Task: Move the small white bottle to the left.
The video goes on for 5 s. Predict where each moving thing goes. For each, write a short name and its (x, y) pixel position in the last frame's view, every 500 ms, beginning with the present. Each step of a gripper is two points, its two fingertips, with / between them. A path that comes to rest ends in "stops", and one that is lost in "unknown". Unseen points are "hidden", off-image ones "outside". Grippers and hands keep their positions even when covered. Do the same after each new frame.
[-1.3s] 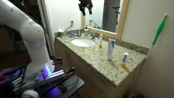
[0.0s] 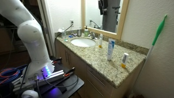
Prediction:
small white bottle with yellow cap: (125, 60) (125, 60) (125, 60) (125, 60) (125, 60) (125, 60) (125, 60) (125, 60) (125, 60) (125, 60) (131, 53)
gripper: (106, 15)/(102, 15) (113, 29)/(113, 26) (114, 34)/(117, 30) (121, 44)/(126, 40) (120, 47)/(126, 43) (122, 54)/(130, 51) (122, 55)/(129, 53) (120, 59)/(128, 57) (122, 59)/(128, 58) (125, 60)/(127, 59) (129, 55)/(131, 54)

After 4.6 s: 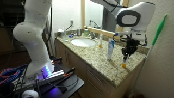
small white bottle with yellow cap: (125, 60) (132, 51) (135, 26) (125, 12) (118, 10) (106, 23) (104, 27) (104, 38) (103, 41) (103, 43) (103, 45)
gripper: (125, 60)/(127, 59) (132, 50)/(134, 49) (135, 25)/(137, 24) (125, 10)/(126, 8) (119, 9)/(119, 8) (105, 23)/(106, 22) (105, 26)/(105, 26) (104, 38)/(104, 37) (103, 40)/(104, 40) (103, 44)/(104, 43) (103, 44)/(104, 42)

